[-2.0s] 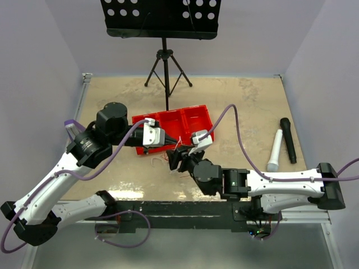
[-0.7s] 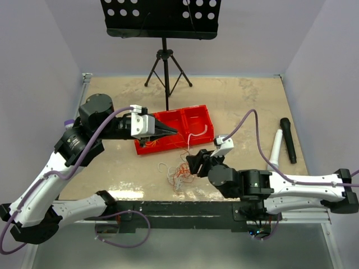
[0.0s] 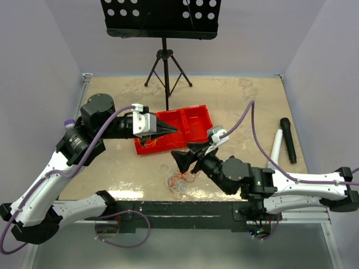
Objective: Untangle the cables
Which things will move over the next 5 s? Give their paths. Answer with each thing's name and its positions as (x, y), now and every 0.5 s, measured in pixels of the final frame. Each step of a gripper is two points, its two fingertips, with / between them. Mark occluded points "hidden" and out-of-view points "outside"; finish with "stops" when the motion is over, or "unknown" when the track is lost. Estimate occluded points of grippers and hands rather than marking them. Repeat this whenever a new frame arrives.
thin orange cable: (179, 160) (181, 145) (175, 125) (167, 99) (163, 99) (174, 113) (185, 118) (193, 114) (197, 109) (211, 110) (209, 113)
white cable: (176, 180) (177, 184) (178, 182) (174, 156) (169, 178) (163, 187) (160, 191) stops
long orange cable: (180, 180) (177, 183) (174, 179) (172, 176) (172, 175) (173, 177) (175, 176) stops
white cable: (172, 177) (175, 185) (175, 183) (170, 177) (167, 175) (171, 178) stops
robot's left gripper: (177, 129)/(177, 129) (178, 124)/(178, 124) (173, 102)/(173, 102) (158, 68)/(158, 68) (151, 54)/(151, 54) (169, 84)/(169, 84) (179, 93)/(179, 93) (191, 88)/(191, 88) (198, 88)/(198, 88) (211, 84)/(211, 84) (203, 91)/(203, 91)
robot's right gripper: (172, 151)/(185, 143) (159, 153)/(173, 145) (158, 162)/(169, 157) (167, 175)/(175, 171) (178, 183)/(180, 183) (178, 169)/(188, 167) (192, 157)/(203, 157) (203, 153)/(213, 155) (208, 150)/(217, 153) stops

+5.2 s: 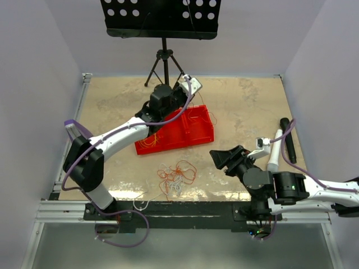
thin orange cable: (202, 113) (191, 108) (193, 111) (194, 116) (195, 122) stops
robot's left gripper: (195, 89)/(195, 89) (188, 85)/(188, 85) (189, 91)/(189, 91) (200, 92)/(200, 92) (198, 108)/(198, 108) (193, 111)/(201, 124) (174, 92)/(185, 112) (160, 158)/(156, 178) (159, 178)/(154, 187) (160, 165)/(157, 175) (158, 151)/(158, 162)
robot's right gripper: (210, 151)/(219, 154) (208, 152)/(217, 155) (207, 152)/(217, 155) (209, 152)/(218, 155) (211, 150)/(220, 153) (208, 150)/(218, 153) (201, 152)/(212, 153) (183, 166)/(196, 165) (179, 172)/(192, 172) (169, 186)/(177, 183) (166, 188)/(173, 185)

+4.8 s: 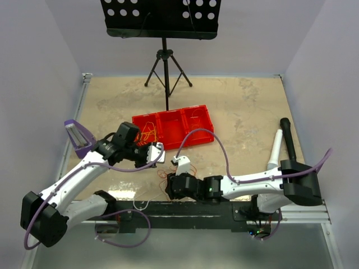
white cable: (160, 191) (160, 191) (162, 194) (168, 183) (168, 182) (170, 178) (172, 169) (169, 176) (164, 175) (165, 168) (169, 153)
long orange cable: (176, 177) (174, 178) (169, 181) (174, 171) (175, 170) (174, 170) (176, 167) (169, 172) (167, 174) (164, 170) (166, 165)
white cable: (175, 181) (175, 181) (173, 181) (176, 175) (176, 174) (176, 172) (177, 165) (173, 168) (170, 169) (169, 168) (170, 162)
robot's left gripper: (157, 156)/(156, 166) (161, 146)/(161, 157) (173, 143)/(172, 160) (173, 137)/(174, 156) (174, 139)/(175, 155) (173, 142)/(172, 161) (174, 148)/(170, 167) (177, 138)/(174, 158) (180, 145)/(175, 161) (178, 152)/(177, 157) (175, 155)/(175, 158)
robot's right gripper: (166, 190)/(173, 187) (168, 183)/(168, 183) (169, 167)/(169, 167) (172, 157)/(172, 157) (172, 155)/(172, 155) (170, 162)/(170, 162) (174, 146)/(174, 146) (168, 152)/(168, 152) (156, 152)/(156, 152) (153, 143)/(154, 143) (162, 127)/(162, 127)

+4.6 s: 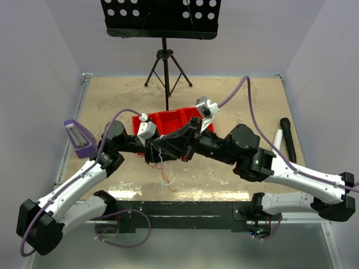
white cable: (165, 167) (170, 151) (193, 133) (283, 103) (207, 98) (153, 103) (155, 100) (149, 94) (165, 111) (164, 111) (175, 121)
long orange cable: (164, 170) (166, 165) (167, 162) (164, 173) (163, 172) (164, 177) (166, 175) stops
white cable: (168, 168) (170, 161) (172, 157) (174, 166) (174, 166) (174, 179) (179, 187) (179, 184) stops
robot's left gripper: (177, 153)/(177, 157) (175, 156)/(175, 158) (174, 154)/(174, 157) (170, 164)/(170, 166) (170, 160)/(170, 164) (165, 167)/(165, 171) (163, 169)/(162, 173) (161, 165)/(160, 169) (159, 163)/(159, 165) stops
robot's right gripper: (154, 141)/(154, 141) (165, 124)/(165, 124) (179, 104)/(179, 104) (341, 33)/(341, 33) (235, 49)/(235, 49) (167, 69)/(167, 69) (161, 62)/(161, 62) (161, 60)/(161, 60) (166, 73)/(166, 73) (169, 76)/(169, 76) (174, 92)/(174, 92)

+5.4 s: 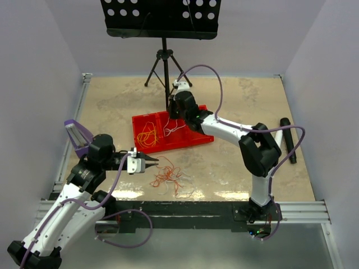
long orange cable: (167, 174) (167, 174) (167, 174) (167, 175) (167, 176) (167, 177) (167, 178) (167, 178) (168, 176) (172, 155) (167, 147)
white cable: (179, 184) (179, 184) (179, 184) (179, 184) (179, 184) (180, 184) (180, 184) (181, 184) (180, 184) (175, 177) (179, 172)
robot's left gripper: (158, 160)/(158, 163) (158, 160)/(158, 163) (158, 160)/(158, 163) (158, 159)/(158, 162) (158, 157)/(158, 160) (157, 157)/(158, 160) (157, 157)/(157, 160) (156, 157)/(157, 161) (156, 156)/(156, 160) (153, 144)/(154, 146) (153, 134)/(160, 149)
robot's right gripper: (168, 110)/(168, 110) (163, 118)/(163, 118) (163, 120)/(170, 120) (167, 130)/(174, 128) (163, 161)/(171, 156) (155, 163)/(162, 159) (155, 167)/(159, 164) (158, 170)/(162, 167) (160, 167)/(160, 167) (157, 136)/(157, 136) (163, 130)/(163, 130)

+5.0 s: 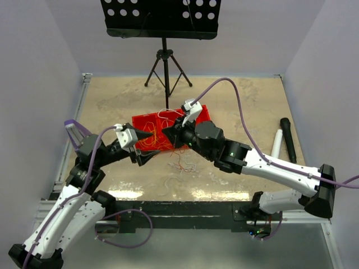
long orange cable: (167, 147) (166, 146) (159, 145) (157, 142) (160, 150) (160, 151) (159, 148) (160, 150) (175, 147) (180, 150) (168, 139)
robot's left gripper: (153, 134)/(160, 149) (166, 144)/(168, 159) (166, 143)/(167, 150) (165, 149)/(165, 149) (165, 157)/(165, 158) (165, 157)/(165, 157) (164, 153)/(164, 154) (164, 153)/(164, 154) (161, 145)/(164, 166) (160, 135)/(167, 155) (168, 134)/(172, 148)
robot's right gripper: (163, 130)/(163, 130) (154, 132)/(154, 132) (145, 128)/(145, 128) (148, 120)/(148, 120) (182, 92)/(182, 92) (169, 107)/(179, 104) (150, 146)/(161, 140) (154, 140)/(154, 140) (169, 111)/(169, 111) (167, 109)/(167, 109) (149, 101)/(149, 101)

